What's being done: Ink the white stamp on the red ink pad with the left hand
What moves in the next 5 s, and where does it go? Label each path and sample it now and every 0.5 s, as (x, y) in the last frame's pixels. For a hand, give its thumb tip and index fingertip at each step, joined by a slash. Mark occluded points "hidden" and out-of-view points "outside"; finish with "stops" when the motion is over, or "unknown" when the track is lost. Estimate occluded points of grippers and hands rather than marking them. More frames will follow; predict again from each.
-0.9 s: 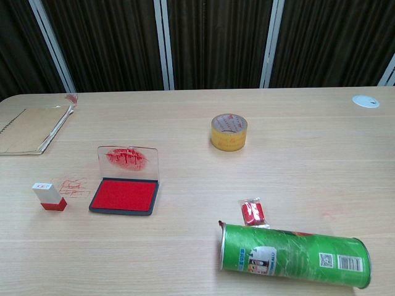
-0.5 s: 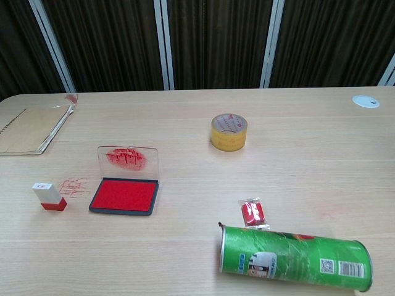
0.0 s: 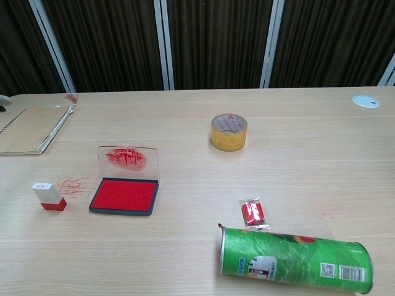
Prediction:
white stamp with red base: (50, 197) (50, 197) (50, 197) (50, 197) (50, 197) (51, 195) (71, 182) (97, 178) (112, 184) (116, 187) (116, 187)
green chip can: (297, 260) (294, 251) (295, 253) (296, 258) stops
left robot hand: outside (25, 196)/(45, 158) (36, 195)/(51, 170) (45, 194)/(57, 178) (46, 194)/(54, 183) (47, 194)/(51, 184) (66, 180)/(69, 171) (94, 174)/(96, 164) (111, 180)/(113, 171) (115, 185)/(117, 175) (117, 188)/(118, 177)

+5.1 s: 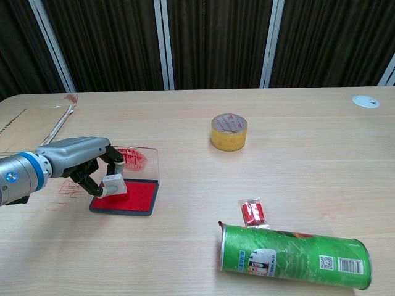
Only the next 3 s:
white stamp with red base: (116, 187) (106, 178) (80, 171) (60, 183) (63, 191) stops
left robot hand: (117, 188)/(118, 177) (106, 178)/(107, 166) (78, 170)/(80, 158) (58, 183)/(61, 171) (59, 195)/(65, 180) (56, 186)/(67, 164) outside

